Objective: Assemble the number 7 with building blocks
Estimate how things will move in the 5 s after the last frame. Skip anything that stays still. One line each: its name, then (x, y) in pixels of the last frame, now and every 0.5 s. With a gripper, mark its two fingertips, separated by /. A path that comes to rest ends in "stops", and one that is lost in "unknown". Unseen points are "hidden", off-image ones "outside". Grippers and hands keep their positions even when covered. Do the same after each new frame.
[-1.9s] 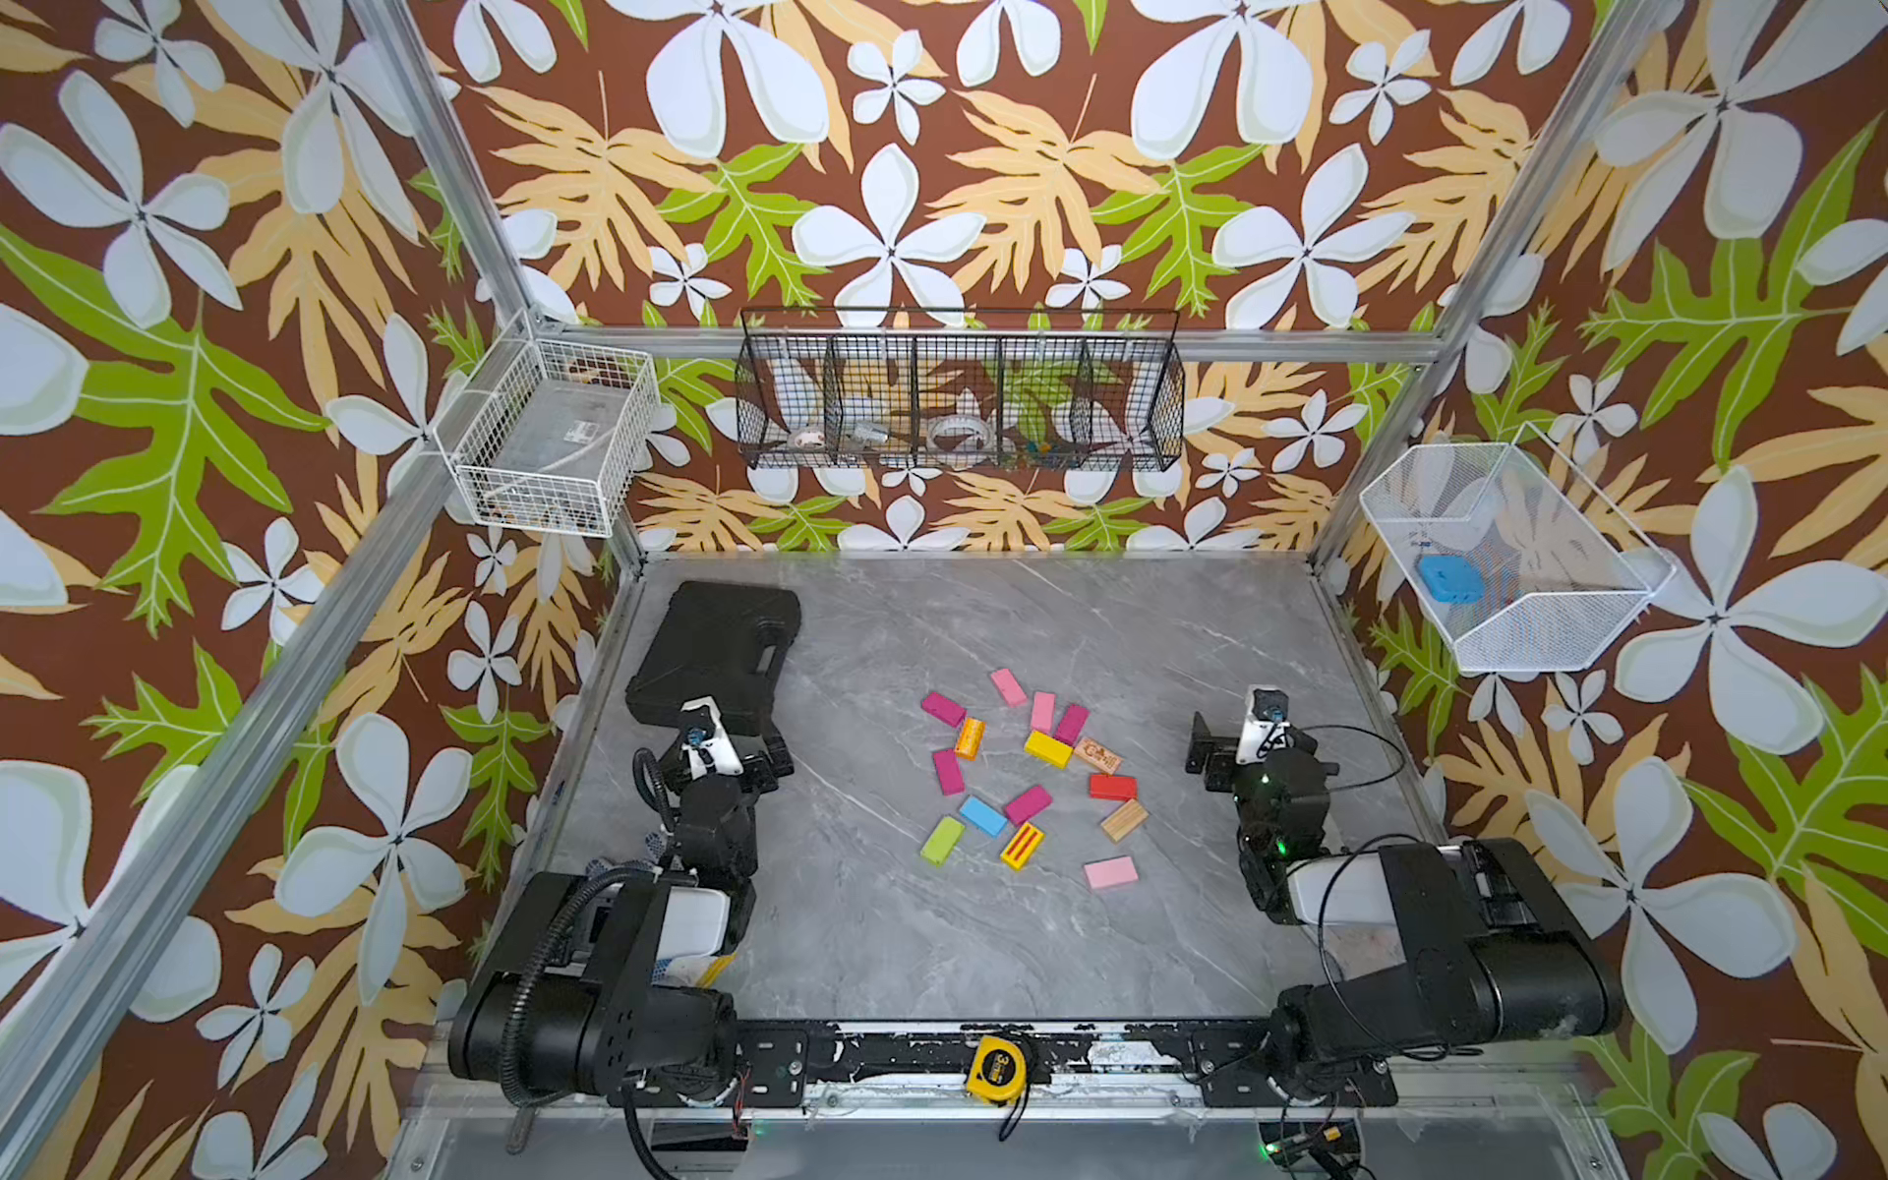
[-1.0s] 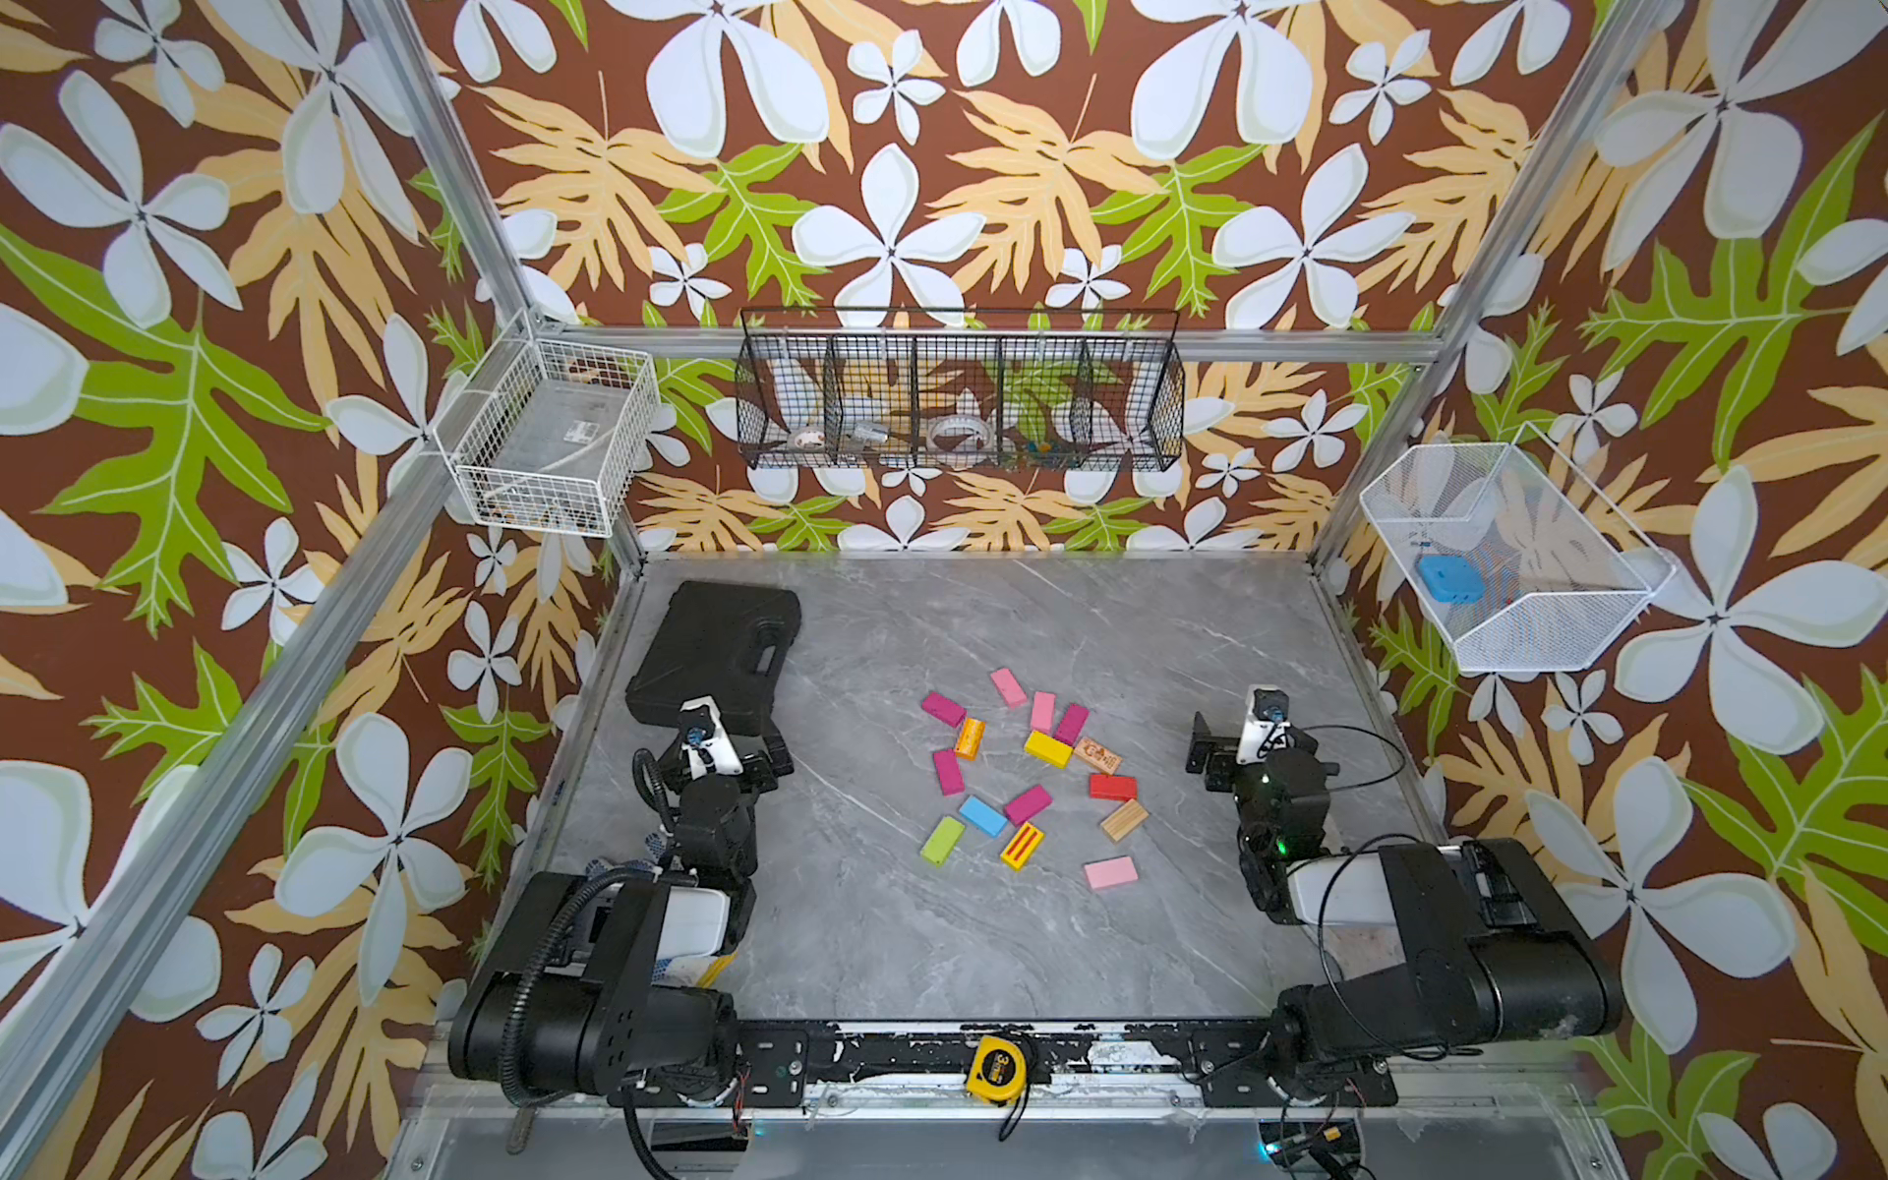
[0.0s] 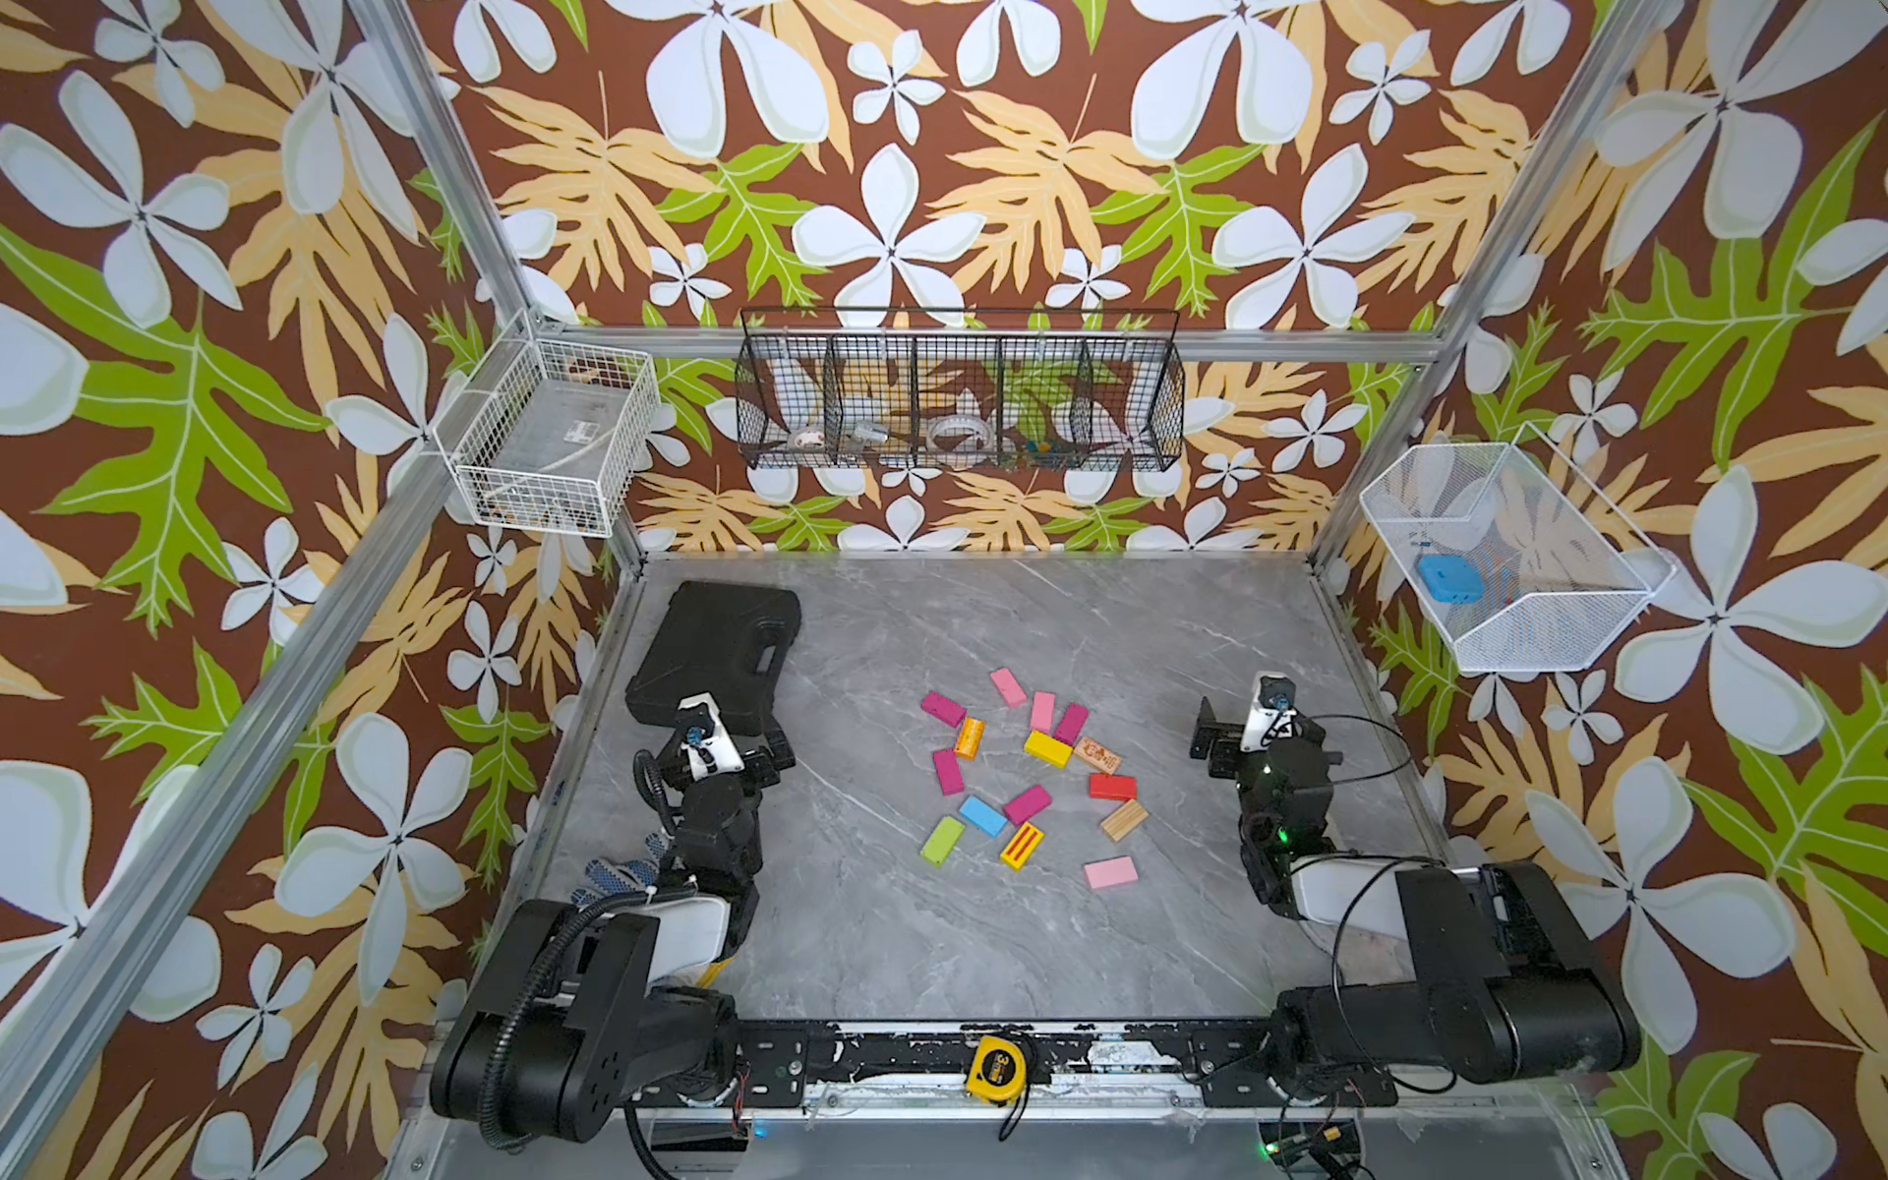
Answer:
robot's left gripper: (683, 724)/(760, 702) (700, 696)/(781, 669) (855, 688)/(928, 690) (930, 686)/(990, 687) (947, 696)/(999, 676) (938, 710)/(987, 687) (932, 713)/(975, 692) (923, 707)/(958, 691) (919, 701)/(954, 693) (924, 702)/(956, 701) (911, 713)/(933, 714)
robot's right gripper: (1207, 701)/(1284, 707) (1174, 670)/(1253, 671) (1120, 664)/(1190, 654) (1084, 700)/(1145, 684) (1086, 708)/(1146, 690) (1085, 707)/(1145, 688) (1081, 712)/(1139, 691) (1082, 710)/(1139, 690) (1078, 709)/(1134, 689) (1071, 711)/(1124, 692) (1060, 718)/(1108, 702)

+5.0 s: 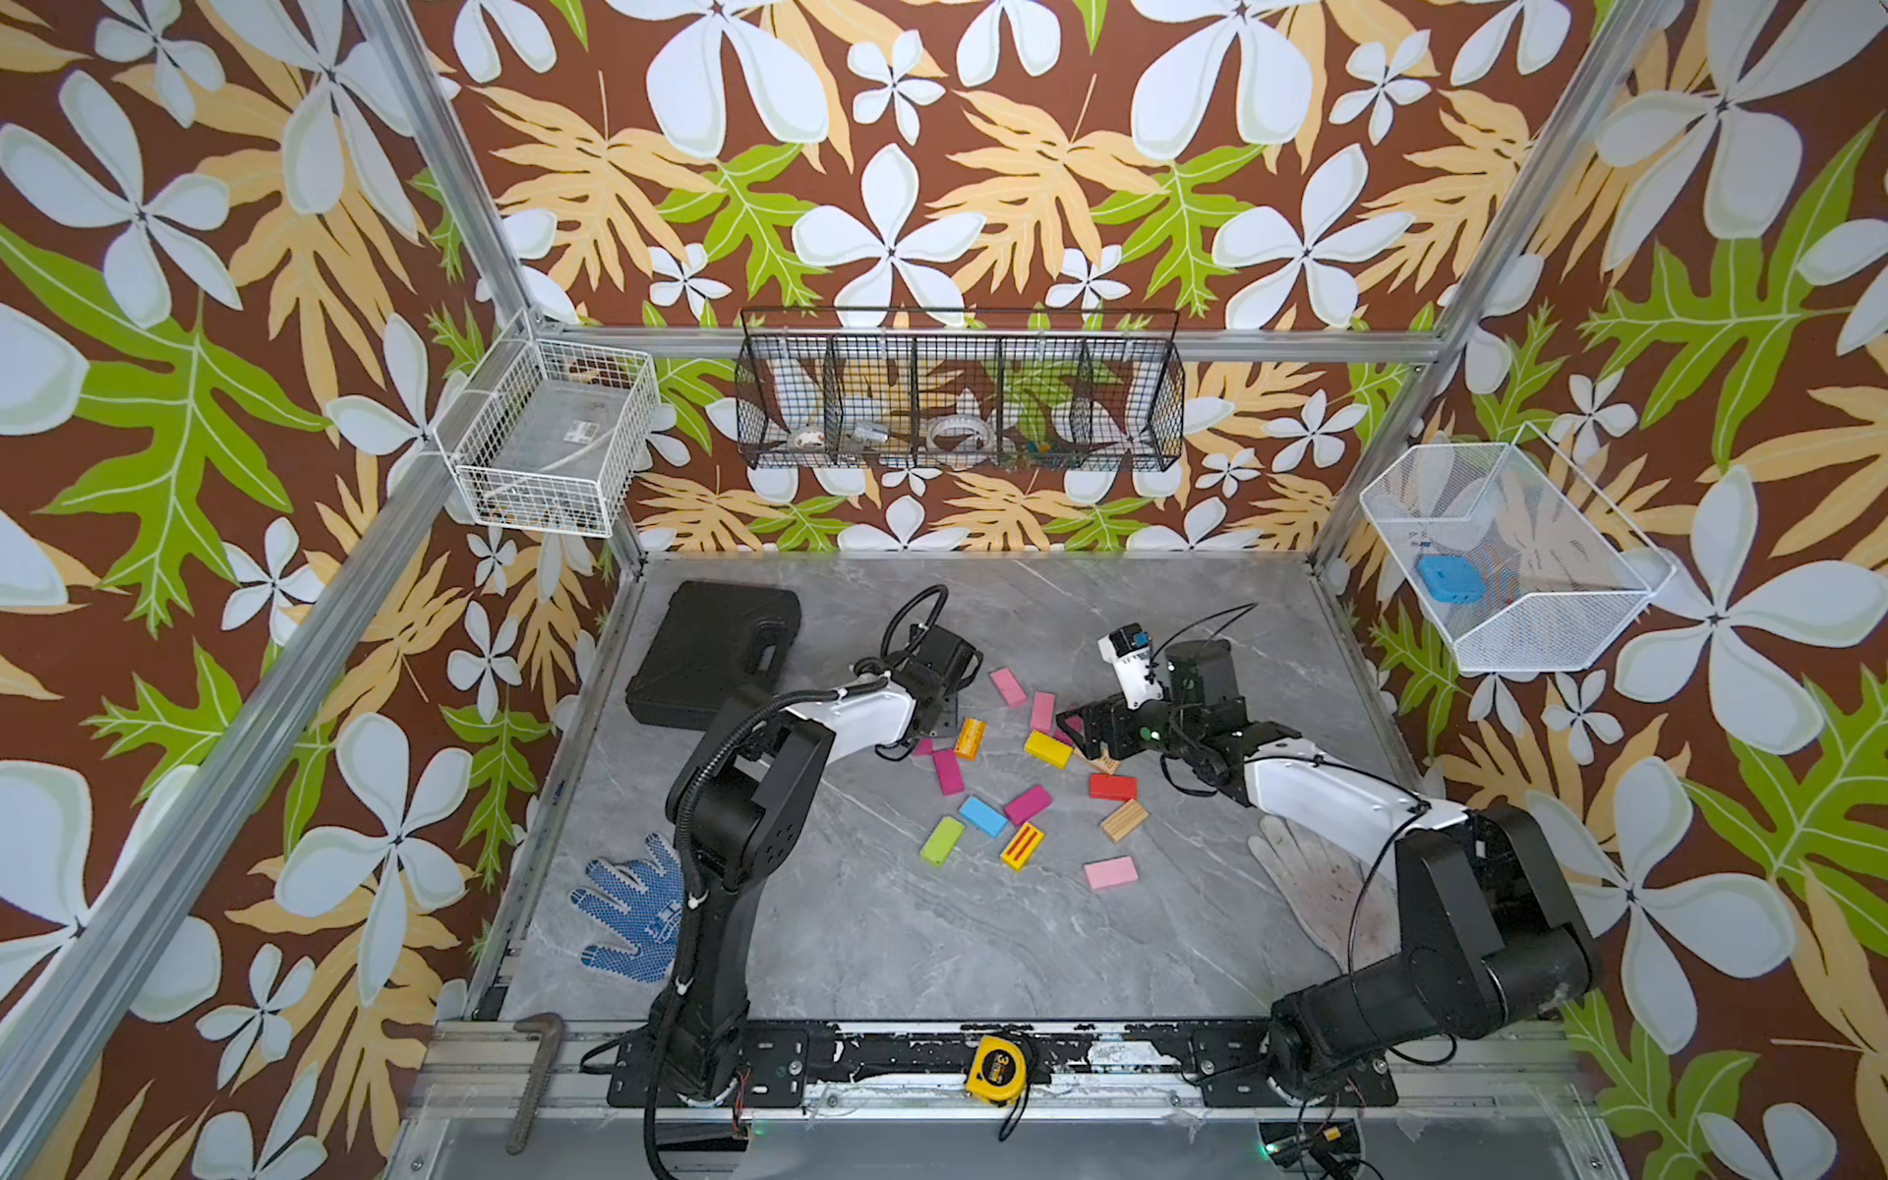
magenta block: (923, 735) (906, 740) (903, 737) (903, 737) (901, 739) (894, 744) (886, 749) (870, 752) (849, 748) (834, 739) (832, 728)
robot's left gripper: (909, 714)/(931, 715) (896, 714)/(921, 719) (816, 720)/(865, 713) (747, 749)/(802, 723) (753, 743)/(806, 716) (745, 746)/(804, 715) (750, 748)/(815, 718) (751, 751)/(819, 731) (720, 749)/(793, 727) stops
robot's right gripper: (1059, 718)/(1106, 702) (1041, 729)/(1083, 710) (996, 719)/(1032, 695) (903, 719)/(935, 696) (884, 733)/(920, 719) (838, 753)/(873, 734) (893, 773)/(914, 751) (890, 768)/(899, 754) (852, 764)/(866, 741) (830, 754)/(853, 728) (833, 747)/(857, 723)

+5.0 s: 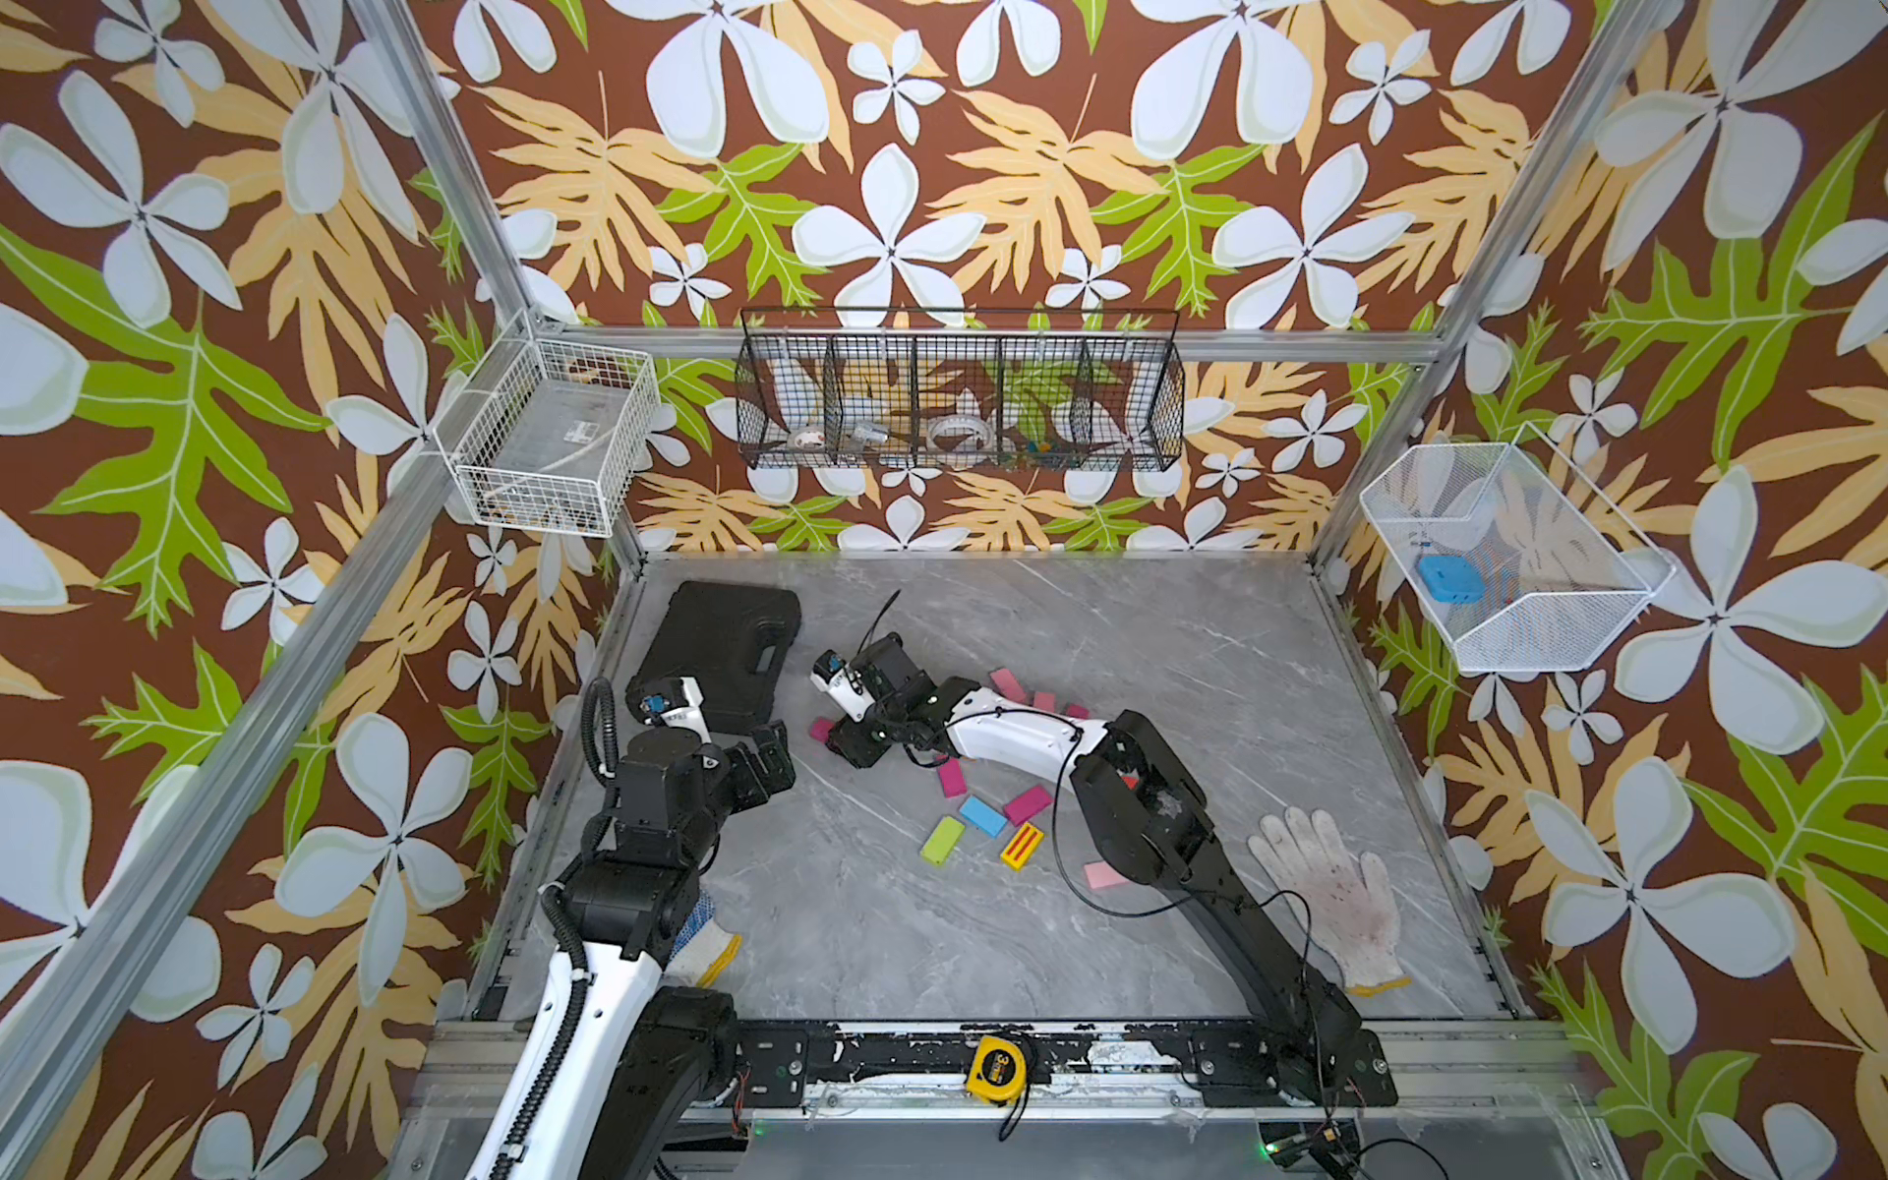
magenta block: (950, 773) (950, 773) (950, 773) (950, 773) (925, 748) (900, 723) (889, 721) stops
robot's left gripper: (707, 752)/(782, 727) (710, 753)/(785, 728) (714, 755)/(788, 729) (719, 752)/(792, 727) (718, 751)/(791, 726) (714, 751)/(787, 725) (714, 751)/(787, 725) (758, 752)/(797, 735) (794, 729)/(821, 715) stops
robot's right gripper: (830, 746)/(855, 722) (855, 740)/(878, 715) (884, 764)/(911, 737) (935, 785)/(966, 761) (924, 766)/(936, 755) (892, 732)/(900, 719) (880, 733)/(883, 716) (898, 750)/(908, 715) (889, 702)/(899, 690) (879, 693)/(888, 685) (873, 704)/(877, 699)

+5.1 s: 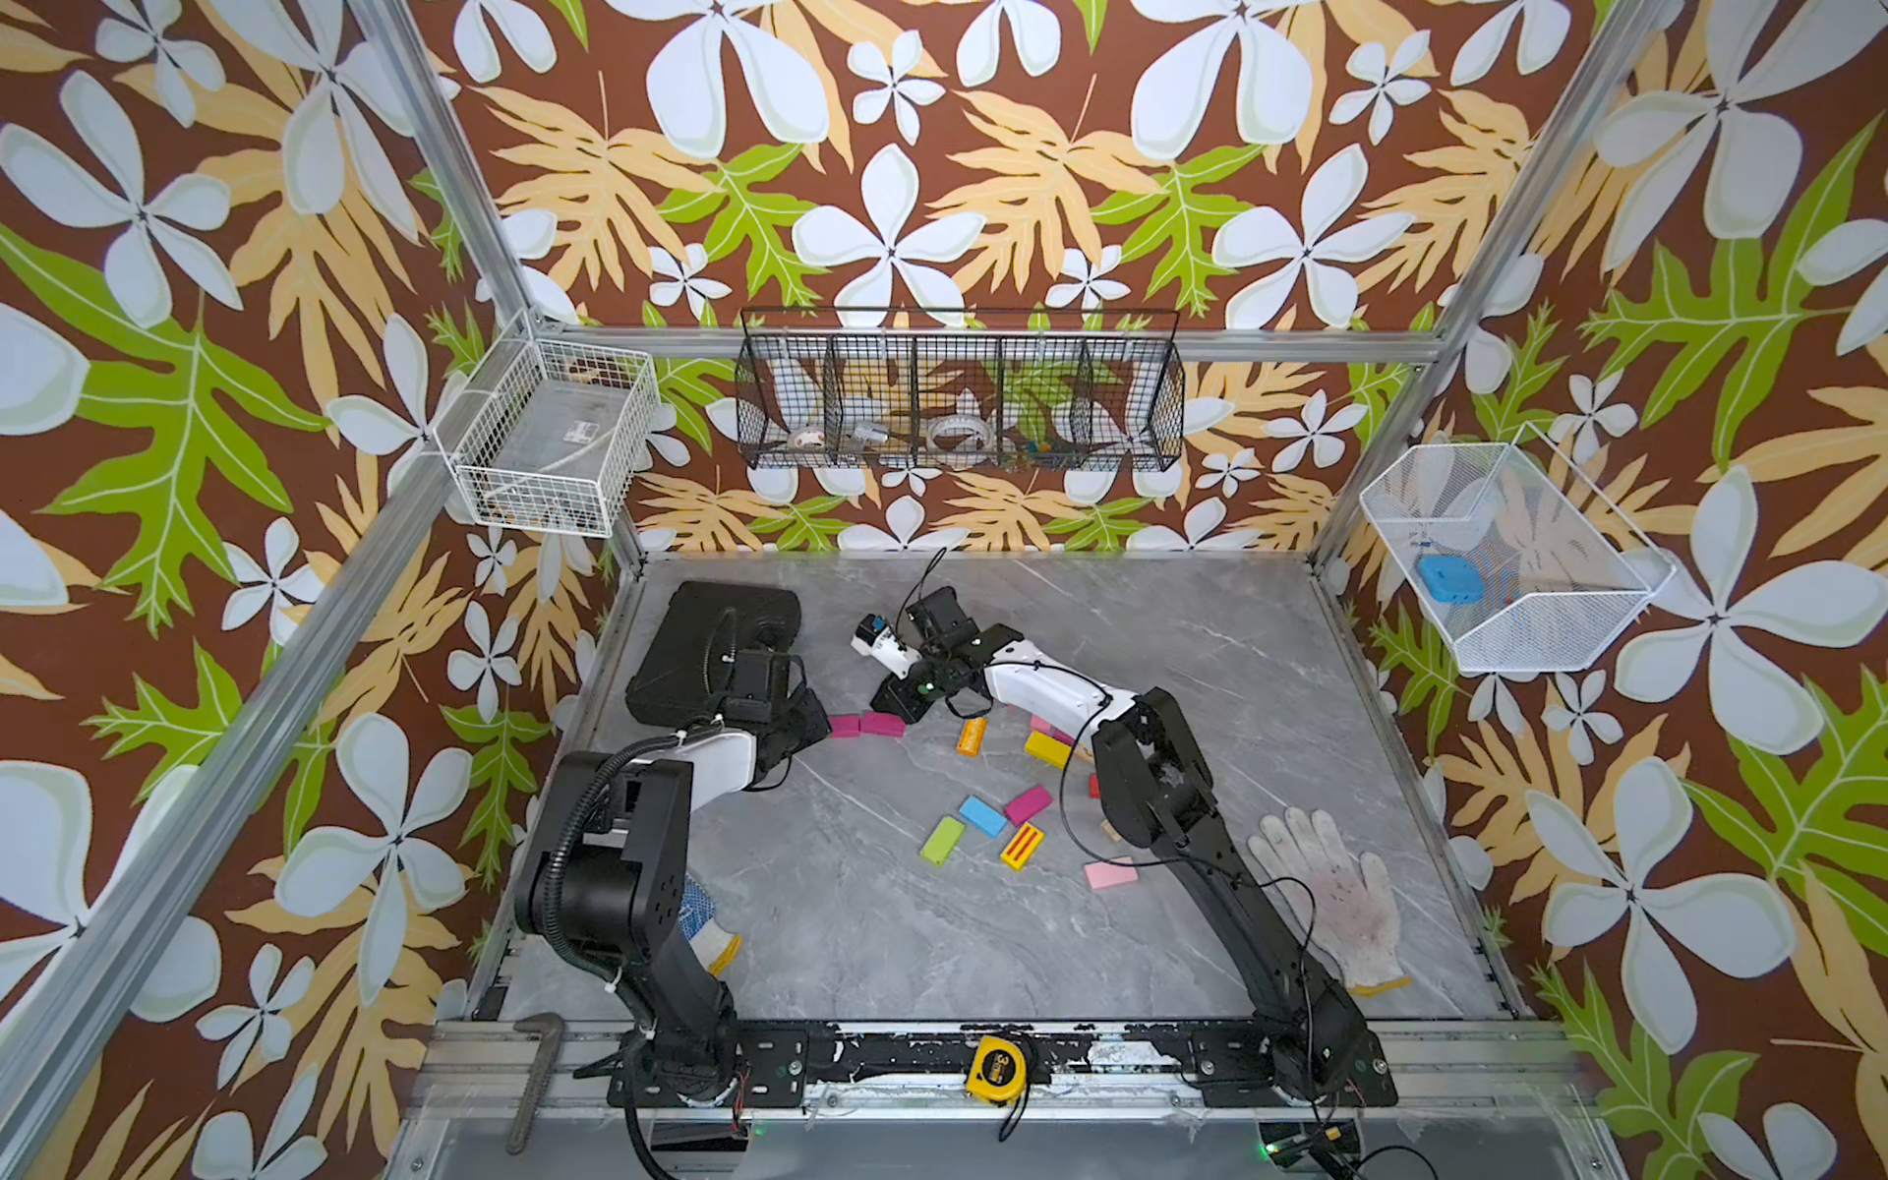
robot's right gripper: (872, 708)/(877, 703) (870, 710)/(876, 703) (863, 693)/(871, 685) (850, 699)/(857, 691) (852, 706)/(858, 699) (859, 710)/(864, 703) (885, 708)/(892, 700) (881, 754)/(887, 747) (875, 748)/(881, 742) (891, 751)/(898, 745) (909, 716)/(919, 709)

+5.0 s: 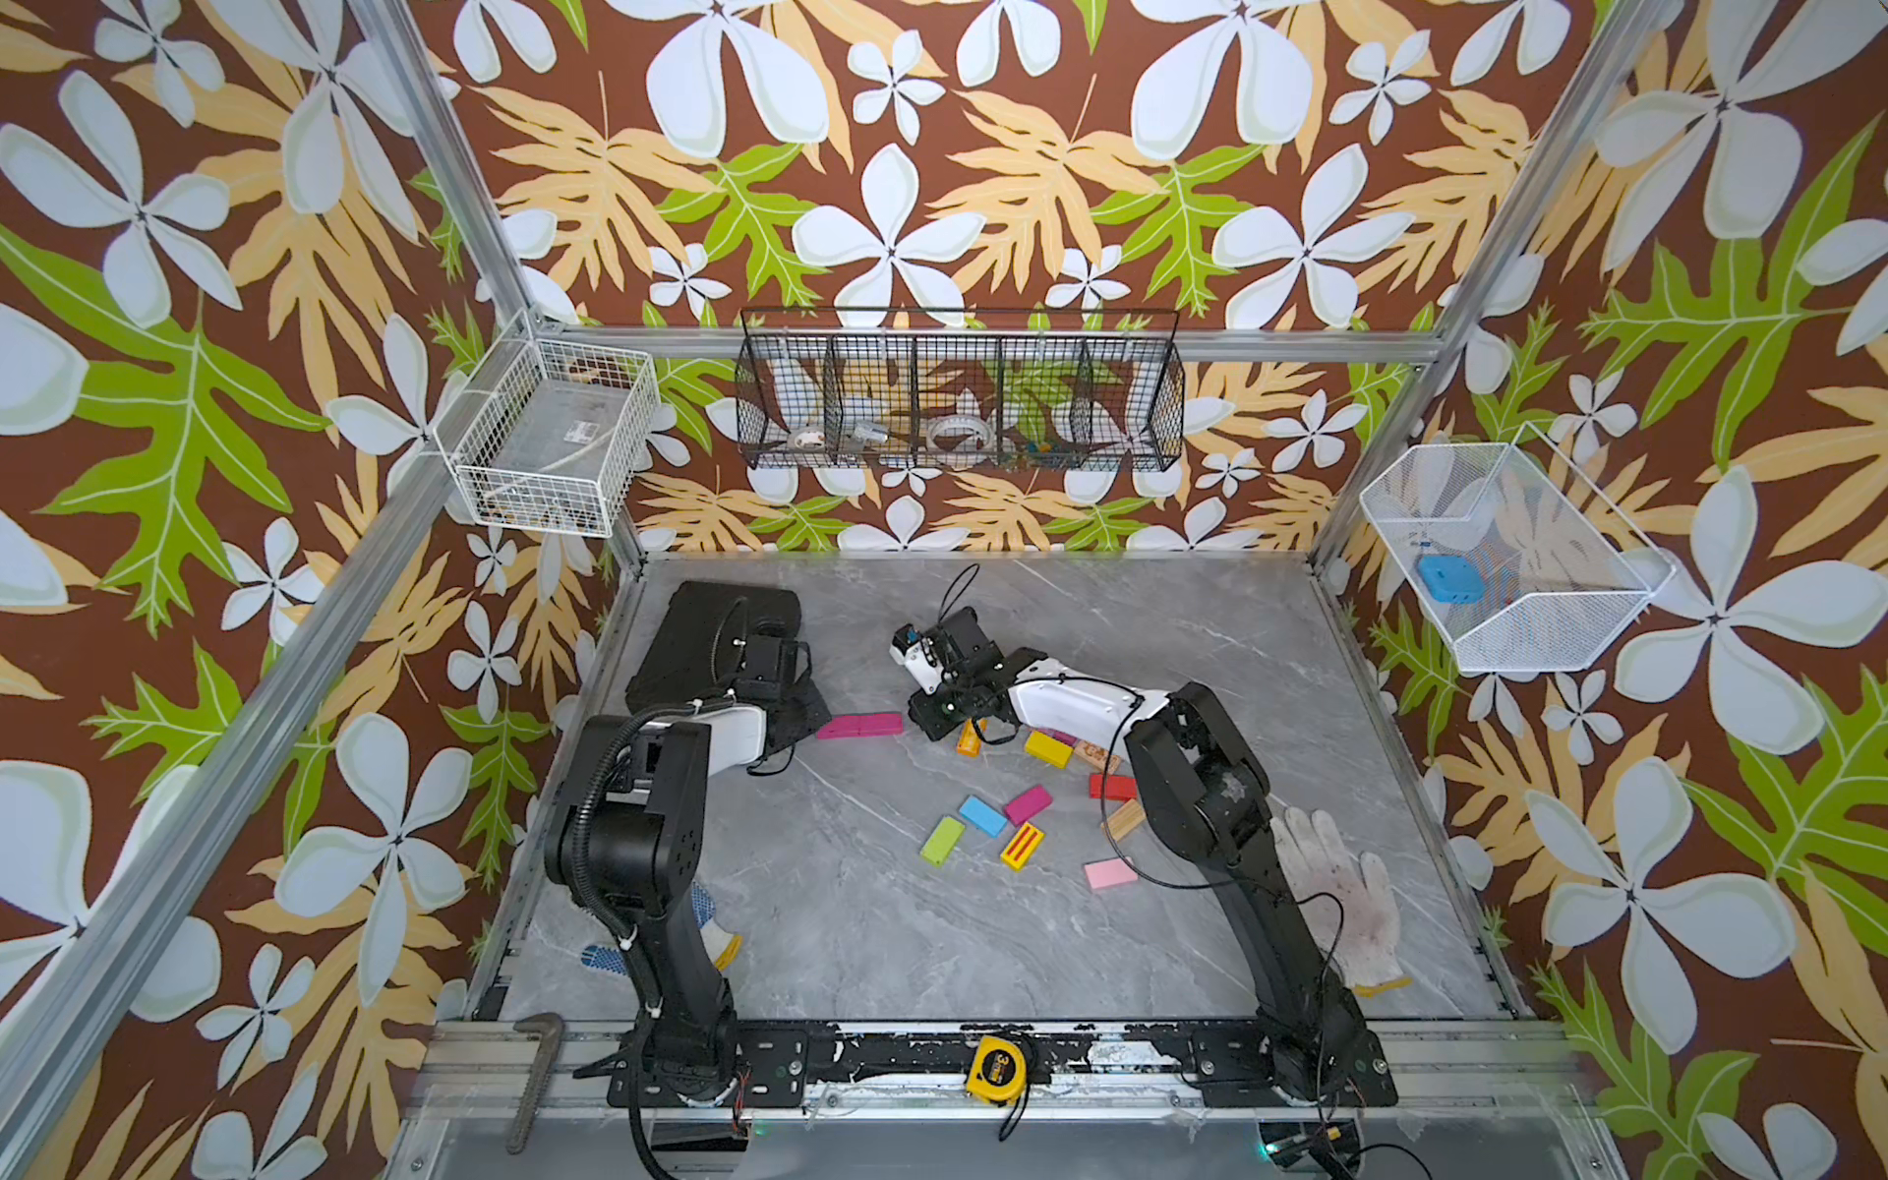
robot's left gripper: (804, 716)/(810, 713) (805, 717)/(809, 715) (808, 722)/(812, 720) (810, 721)/(815, 719) (811, 712)/(817, 710) (813, 703)/(818, 701) (813, 703)/(818, 701) (812, 707)/(818, 705) (794, 703)/(831, 685) (781, 709)/(844, 682) (770, 727)/(836, 702)
robot's right gripper: (911, 715)/(920, 708) (910, 715)/(923, 706) (905, 718)/(918, 709) (902, 721)/(917, 710) (901, 716)/(916, 705) (902, 708)/(917, 698) (903, 709)/(919, 698) (913, 713)/(929, 702) (924, 718)/(959, 698) (954, 730)/(1000, 718) (958, 735)/(990, 727)

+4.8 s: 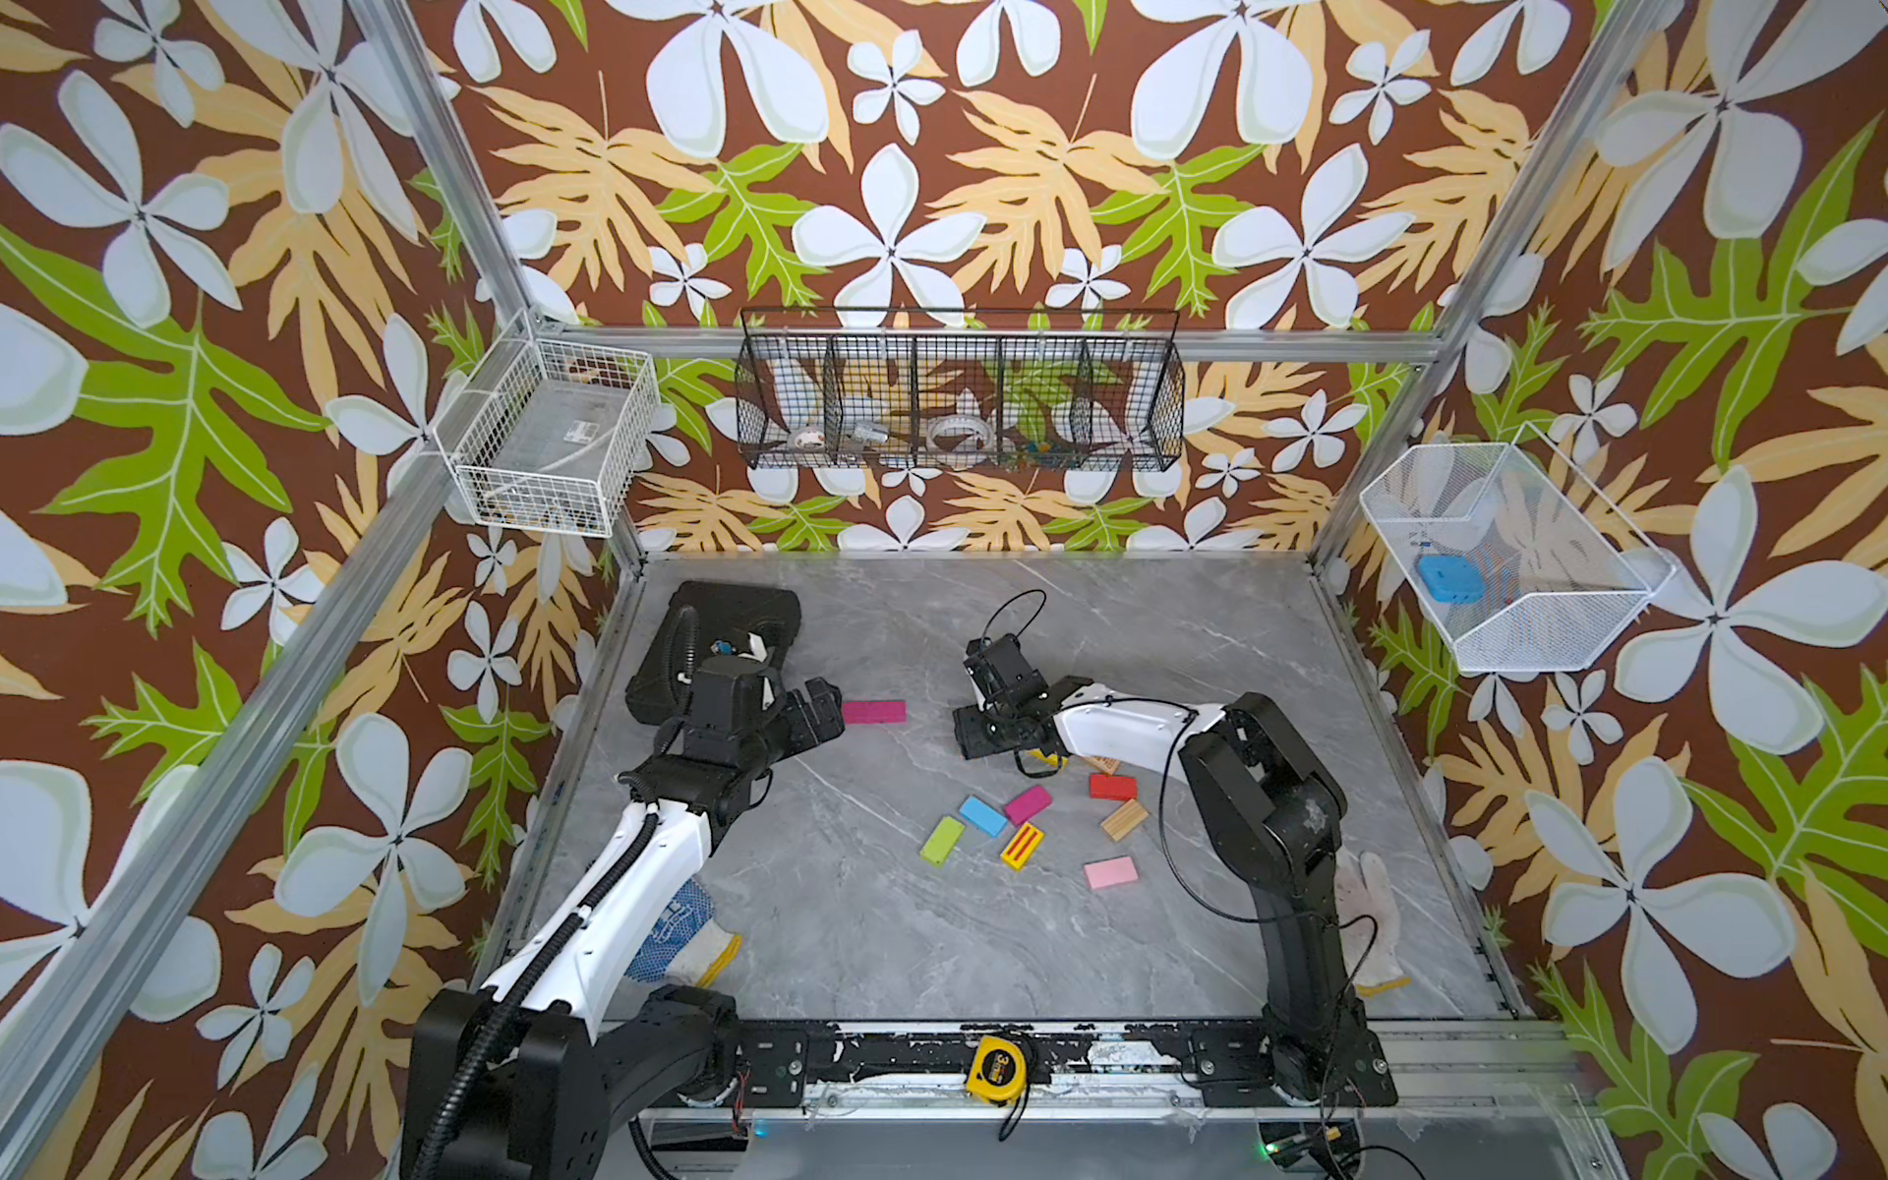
robot's right gripper: (958, 734)/(995, 724) (961, 747)/(986, 740) (945, 777)/(965, 772) (900, 768)/(919, 765) (918, 780)/(949, 768) (922, 782)/(936, 769) (909, 773)/(920, 761) (902, 776)/(913, 765) (895, 773)/(904, 763) (895, 766)/(906, 757) (912, 783)/(927, 770)

